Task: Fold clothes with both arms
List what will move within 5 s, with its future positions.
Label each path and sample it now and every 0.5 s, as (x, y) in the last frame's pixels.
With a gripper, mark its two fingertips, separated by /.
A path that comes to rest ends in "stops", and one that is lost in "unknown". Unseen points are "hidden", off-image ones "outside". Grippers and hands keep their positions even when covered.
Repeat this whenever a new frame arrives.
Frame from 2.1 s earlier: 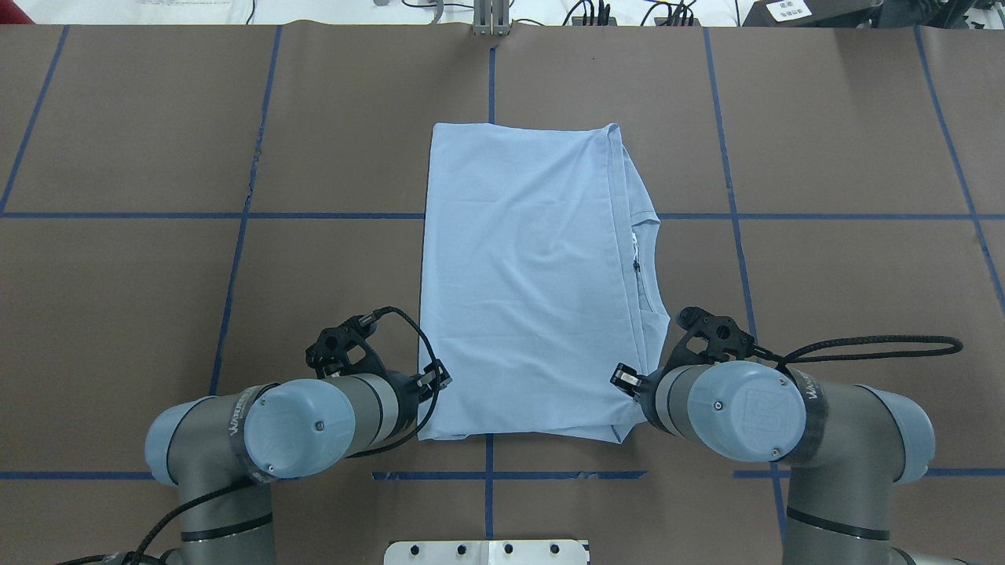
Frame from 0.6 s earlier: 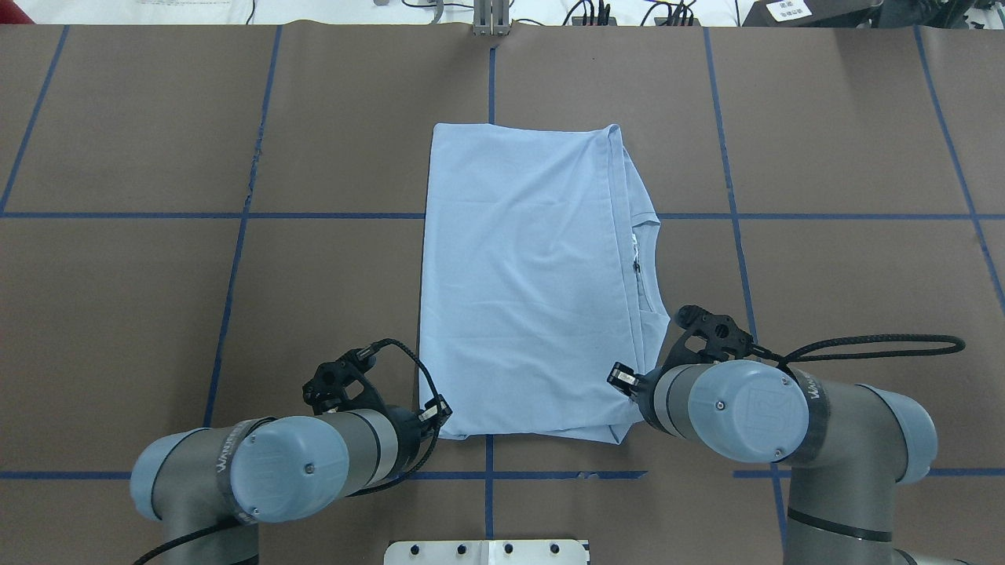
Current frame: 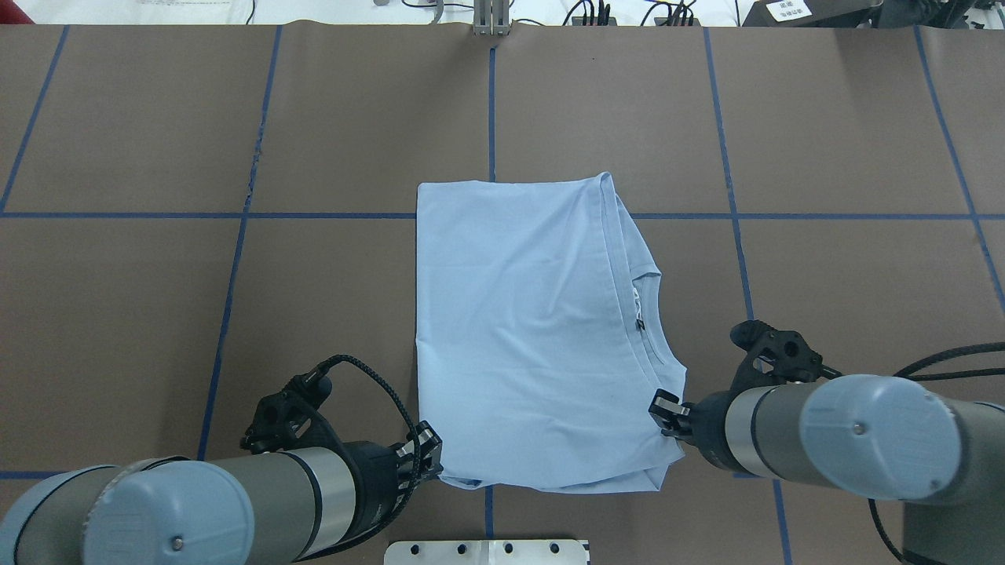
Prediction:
light blue t-shirt: (542, 336) (538, 296) (538, 284) (538, 277) (533, 273) (530, 268) (528, 265) stops
robot's left gripper: (436, 461)/(437, 460) (429, 339)/(430, 338) (419, 248)/(420, 246) (418, 224)/(419, 224) (400, 175)/(408, 170) (393, 159)/(414, 145) (363, 149)/(386, 135) (340, 146)/(363, 132) (307, 147)/(331, 136) (194, 147)/(220, 143) (17, 143)/(46, 150)
robot's right gripper: (667, 425)/(669, 426) (641, 341)/(643, 342) (628, 257)/(630, 258) (619, 228)/(621, 229) (595, 164)/(612, 174) (599, 123)/(648, 150) (549, 202)/(577, 218) (541, 242)/(541, 242) (558, 200)/(558, 200) (627, 134)/(627, 134) (807, 124)/(807, 124)

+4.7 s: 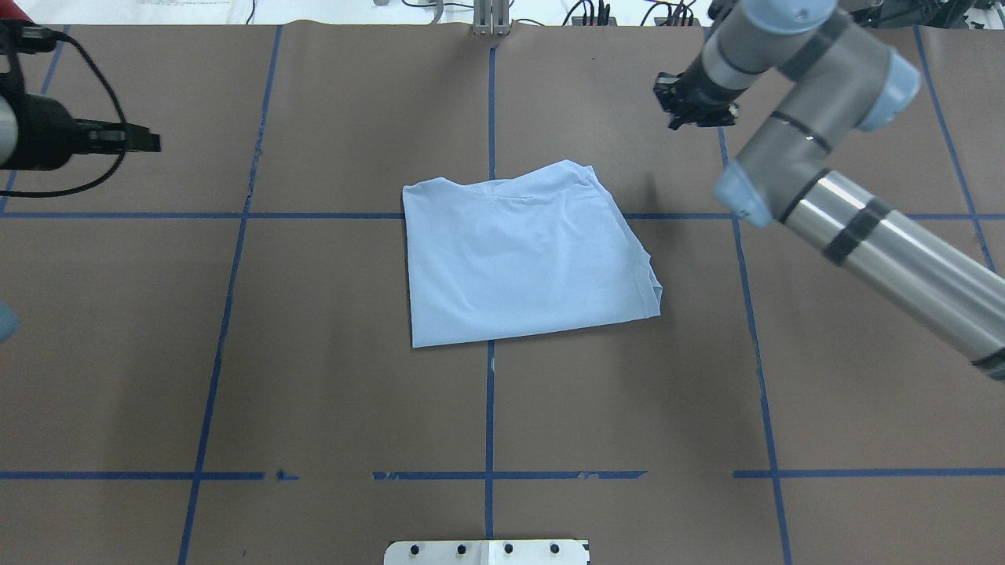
robot's left gripper: (131, 143)/(159, 143) outside outside outside outside outside outside outside outside outside outside
robot's right gripper: (676, 125)/(676, 125) (891, 146)/(891, 146) outside outside outside outside outside outside outside stops

